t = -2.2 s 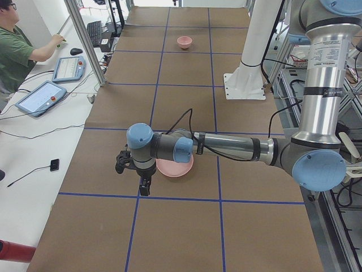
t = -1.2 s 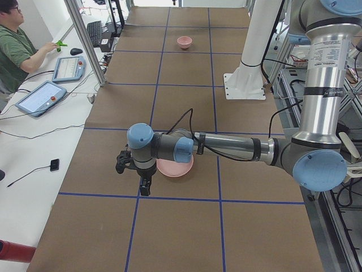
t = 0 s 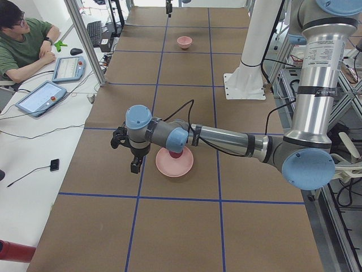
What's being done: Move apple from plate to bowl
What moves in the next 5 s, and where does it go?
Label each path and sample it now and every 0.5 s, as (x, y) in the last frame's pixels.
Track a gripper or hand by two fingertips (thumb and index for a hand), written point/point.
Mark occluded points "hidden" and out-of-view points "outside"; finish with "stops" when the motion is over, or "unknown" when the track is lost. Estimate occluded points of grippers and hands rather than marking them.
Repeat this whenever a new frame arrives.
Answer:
small pink bowl: (184, 42) (184, 42) (184, 42) (184, 42) (184, 42) (182, 41) (180, 40) (175, 40) (169, 41) (165, 43) (166, 46)
hand on the left: (53, 54)/(55, 58) (58, 46)/(62, 50) (58, 41)/(61, 44) (53, 38)/(57, 40) (49, 35)/(53, 38) (50, 36)/(54, 38) (50, 37)/(55, 39) (51, 37)/(56, 39) (52, 37)/(57, 40) stops
hand on the right: (40, 55)/(44, 57) (40, 54)/(43, 56) (42, 50)/(45, 52) (45, 45)/(47, 49) (48, 41)/(49, 45) stops
robot's left gripper: (138, 171)/(145, 154) (137, 169)/(145, 152) (138, 170)/(146, 153) (139, 170)/(146, 154) (139, 171)/(146, 154) (139, 171)/(146, 153) (145, 163)/(150, 147) (157, 153)/(159, 138) (162, 151)/(164, 137) (167, 151)/(169, 138) (169, 153)/(172, 140)
robot's right gripper: (170, 19)/(168, 16) (174, 30)/(171, 28) (179, 36)/(176, 34) (183, 41)/(180, 39) (184, 43)/(182, 42) (182, 42)/(182, 42) (179, 40)/(179, 40) (169, 38)/(169, 38) (165, 39)/(165, 39) (165, 42)/(165, 42) (167, 46)/(167, 46)

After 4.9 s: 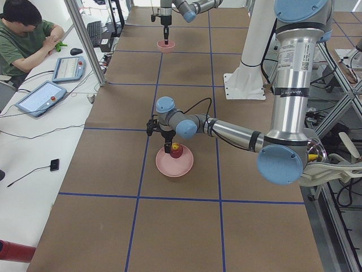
red apple: (176, 151) (176, 150) (177, 150) (178, 148) (180, 147) (178, 142) (173, 135) (169, 125) (167, 105) (165, 86) (164, 73)
small pink bowl: (166, 46) (167, 49) (167, 52) (167, 55) (166, 58) (166, 64) (165, 72) (165, 79) stops
hand on the left: (54, 37)/(59, 39) (54, 38)/(59, 39) (54, 38)/(60, 39) (57, 41)/(62, 43) (60, 45)/(65, 47) stops
hand on the right: (48, 41)/(50, 46) (48, 41)/(50, 46) (48, 42)/(50, 47) (46, 45)/(48, 49) (44, 49)/(47, 52) stops
robot's left gripper: (169, 153)/(171, 140) (171, 154)/(174, 141) (172, 156)/(175, 143) (175, 157)/(177, 144) (178, 155)/(180, 144) (177, 147)/(179, 136) (171, 139)/(173, 128) (168, 134)/(170, 123) (164, 122)/(166, 111) (162, 94)/(162, 84) (167, 74)/(166, 65)
robot's right gripper: (167, 45)/(167, 45) (168, 49)/(168, 49) (168, 51)/(168, 51) (169, 53)/(169, 53) (168, 56)/(168, 56) (165, 63)/(165, 63) (163, 74)/(163, 74) (164, 77)/(164, 76) (162, 74)/(163, 71) (155, 58)/(158, 54) (156, 46)/(160, 41)

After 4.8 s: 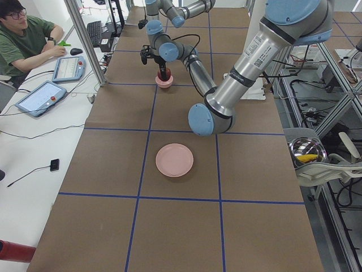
robot's left gripper: (165, 80)/(164, 71) (169, 71)/(167, 63) (165, 74)/(164, 66) (166, 79)/(165, 71) (165, 82)/(164, 75) (165, 83)/(164, 75) (165, 82)/(164, 72) (151, 88)/(153, 79) (132, 121)/(137, 109) (122, 171)/(130, 153) (129, 200)/(137, 181)
robot's right gripper: (155, 51)/(159, 46) (158, 39)/(160, 34) (162, 33)/(162, 28) (163, 32)/(162, 26) (163, 31)/(162, 26) (162, 31)/(162, 25) (161, 27)/(160, 22) (163, 21)/(162, 15) (168, 13)/(167, 8) (172, 8)/(172, 3) (174, 7)/(174, 2)

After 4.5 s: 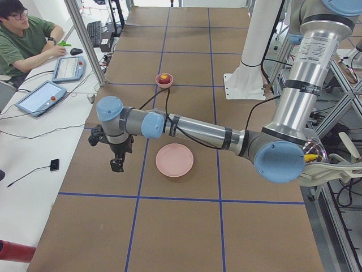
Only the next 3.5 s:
robot's left gripper: (122, 171)/(130, 154) (129, 201)/(138, 181) (133, 203)/(140, 183) (146, 194)/(151, 174) (149, 195)/(154, 176) stops

